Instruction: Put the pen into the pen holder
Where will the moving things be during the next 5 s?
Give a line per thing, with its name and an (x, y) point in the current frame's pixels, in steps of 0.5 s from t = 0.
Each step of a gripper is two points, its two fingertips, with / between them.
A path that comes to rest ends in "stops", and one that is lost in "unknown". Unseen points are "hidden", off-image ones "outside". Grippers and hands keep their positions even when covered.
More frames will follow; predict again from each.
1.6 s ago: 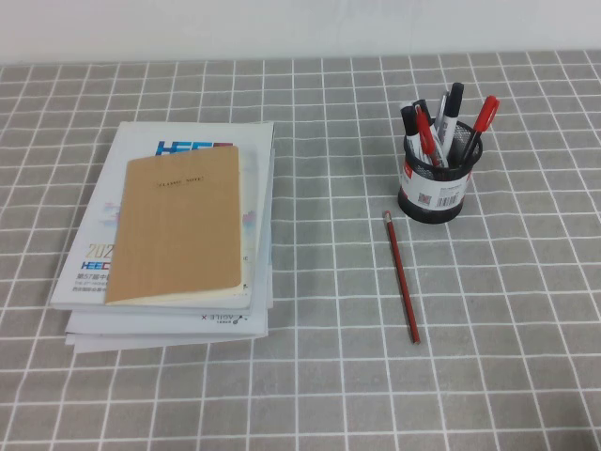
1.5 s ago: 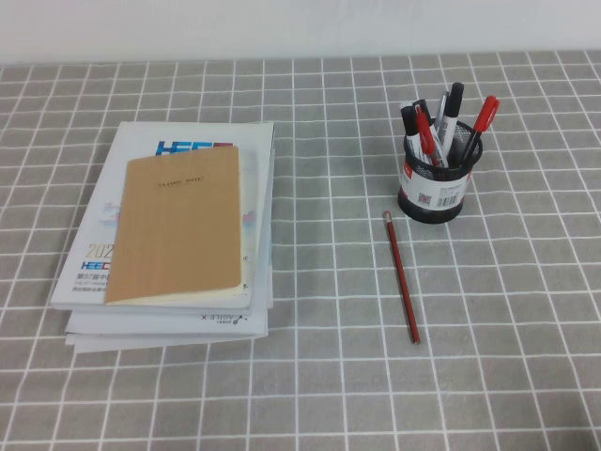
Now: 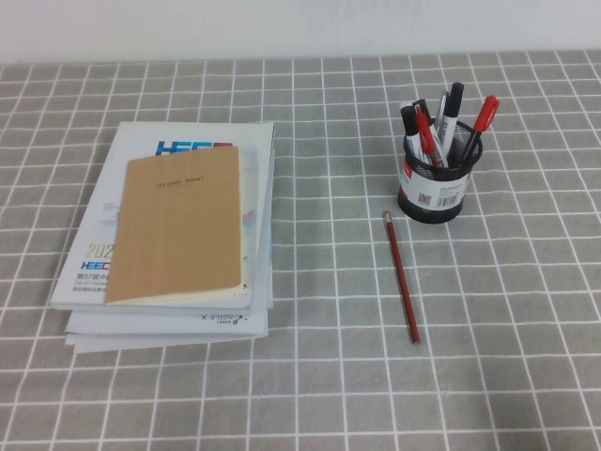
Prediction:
dark red pencil: (402, 277) (402, 277) (402, 277) (402, 277) (402, 277) (402, 277) (395, 263) (382, 216) (415, 120) (457, 67) (454, 83)
black robot gripper: outside outside outside (499, 317)/(514, 313) (409, 290)/(426, 285) (397, 291)/(421, 283) (385, 275)/(409, 267) (379, 226)/(389, 218) (409, 144)/(413, 127) (447, 91)/(453, 72) (448, 95)/(452, 77)

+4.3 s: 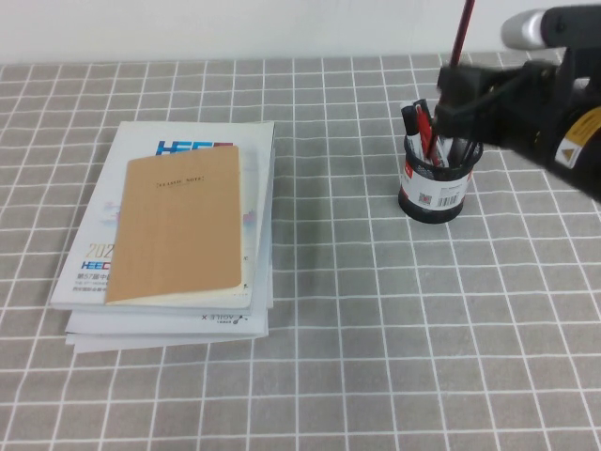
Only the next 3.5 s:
dark red pencil: (454, 60) (461, 76) (443, 93) (442, 118) stops
black robot gripper: (443, 92)/(449, 73) (454, 88)/(459, 70) (439, 104)/(442, 87) (449, 113)/(454, 91) outside outside outside outside

